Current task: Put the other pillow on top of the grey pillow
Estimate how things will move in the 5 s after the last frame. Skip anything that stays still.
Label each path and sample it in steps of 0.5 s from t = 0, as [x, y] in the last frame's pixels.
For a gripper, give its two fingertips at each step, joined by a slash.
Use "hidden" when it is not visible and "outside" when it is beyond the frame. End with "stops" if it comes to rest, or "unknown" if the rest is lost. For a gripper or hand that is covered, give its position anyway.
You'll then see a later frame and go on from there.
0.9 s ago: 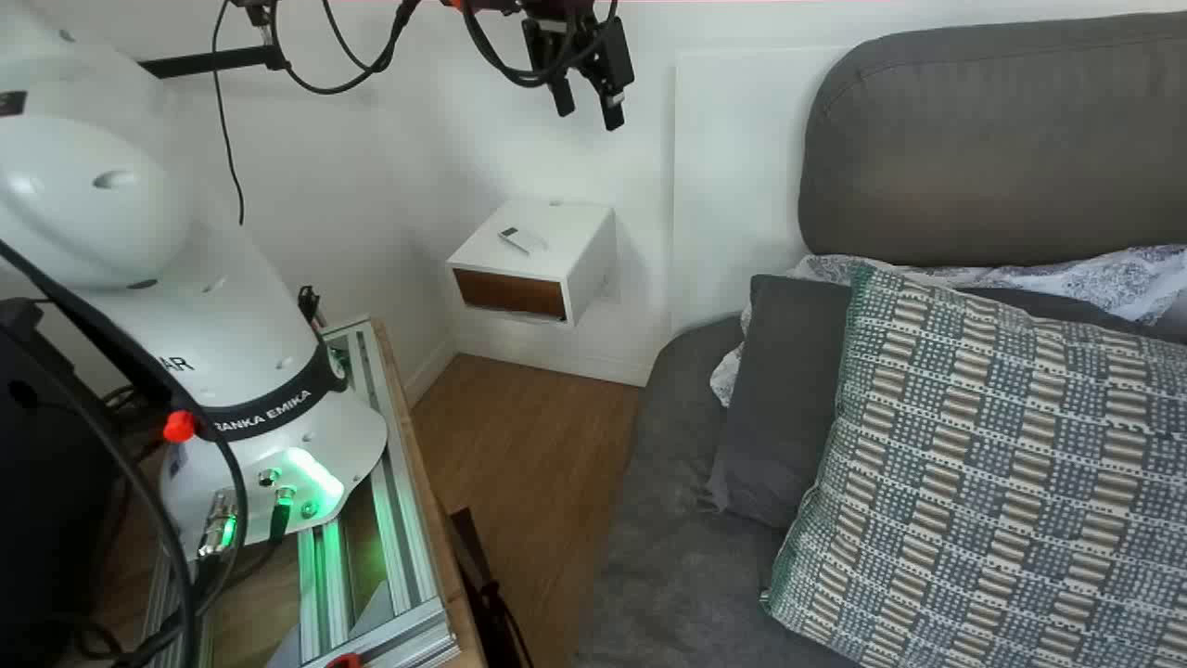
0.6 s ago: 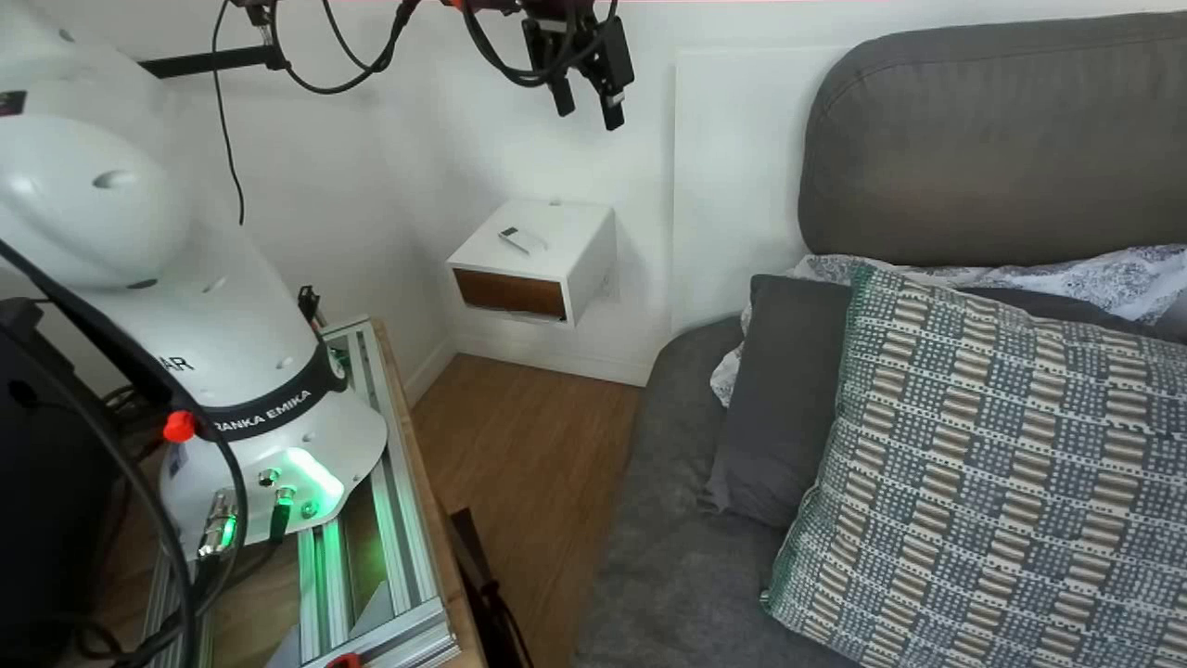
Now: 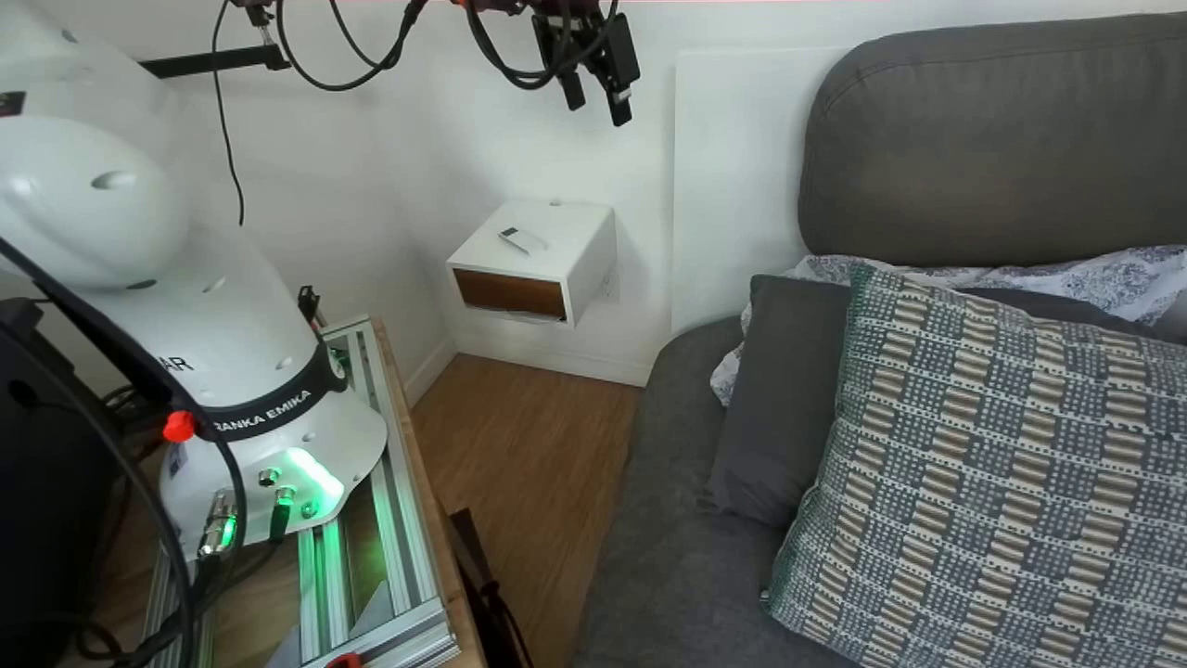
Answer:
green and beige patterned pillow: [1016, 490] [1016, 490] [1016, 490] [1016, 490] [1016, 490] [1016, 490] [1016, 490] [1016, 490] [1019, 489] [1038, 435] [1067, 346]
gripper: [621, 123]/[580, 108] [731, 97]/[699, 74] [840, 166]/[818, 140] [875, 220]/[857, 189] [876, 219]/[860, 187] [917, 252]/[902, 220] [936, 299]/[926, 265] [955, 342]/[943, 310] [957, 352]/[950, 337] [974, 342]/[973, 339] [1107, 250]/[1106, 247]

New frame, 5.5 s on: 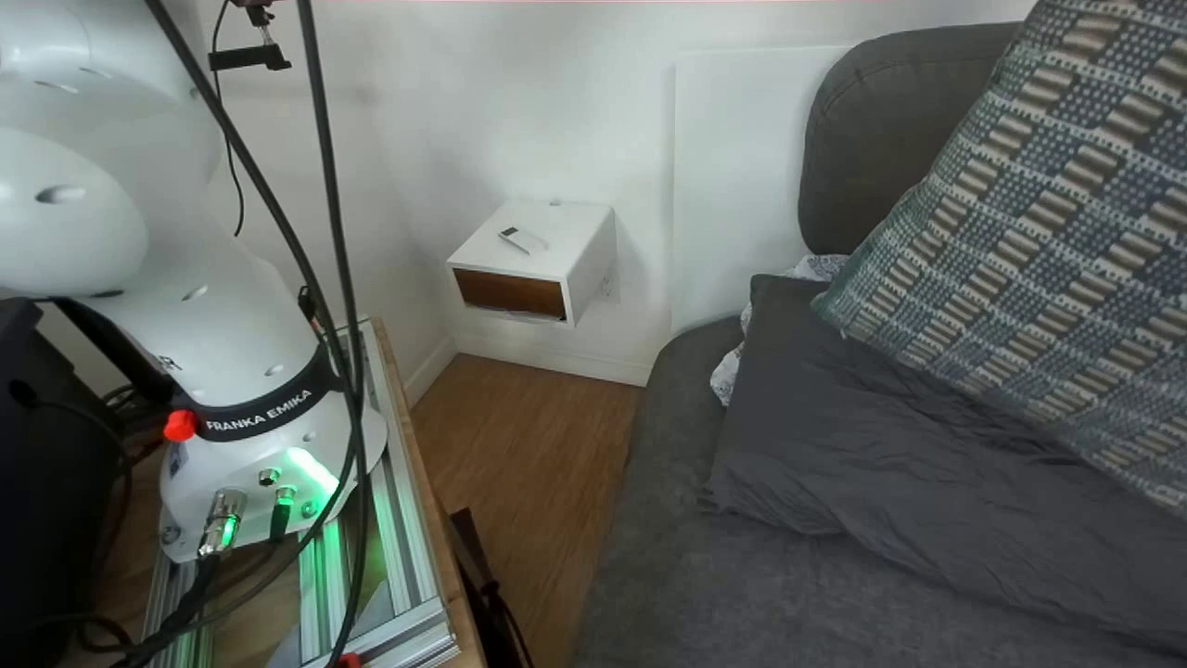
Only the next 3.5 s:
green and beige patterned pillow: [1098, 250] [1087, 221] [1075, 191] [1069, 183] [1063, 167] [1059, 156] stops
gripper: outside outside outside [1059, 36]/[1048, 31] [972, 23]/[934, 3] [861, 14]/outside [897, 118]/[855, 75] [852, 214]/[820, 182]

